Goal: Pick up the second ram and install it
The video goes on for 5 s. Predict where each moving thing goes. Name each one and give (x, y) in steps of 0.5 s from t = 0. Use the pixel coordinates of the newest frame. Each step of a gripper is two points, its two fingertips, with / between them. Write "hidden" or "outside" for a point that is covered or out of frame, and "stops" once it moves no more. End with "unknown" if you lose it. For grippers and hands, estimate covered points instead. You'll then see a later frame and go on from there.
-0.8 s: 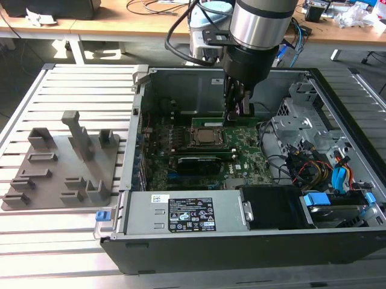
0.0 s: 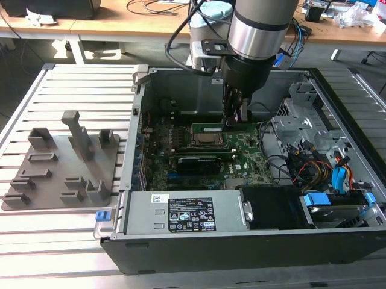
green RAM stick: (224, 128) (218, 125) (212, 122) (210, 120) (209, 123) (209, 126) (209, 128) (208, 132) (207, 135) (207, 139) (206, 143)
gripper: (217, 133)/(217, 135) (216, 136)/(217, 137) (208, 130)/(208, 131) (203, 125)/(203, 127) (203, 129)/(203, 130) (202, 131)/(202, 132) (202, 133)/(202, 134) (202, 136)/(202, 137) (199, 141)/(199, 142) (200, 146)/(200, 147) (200, 148)/(200, 149)

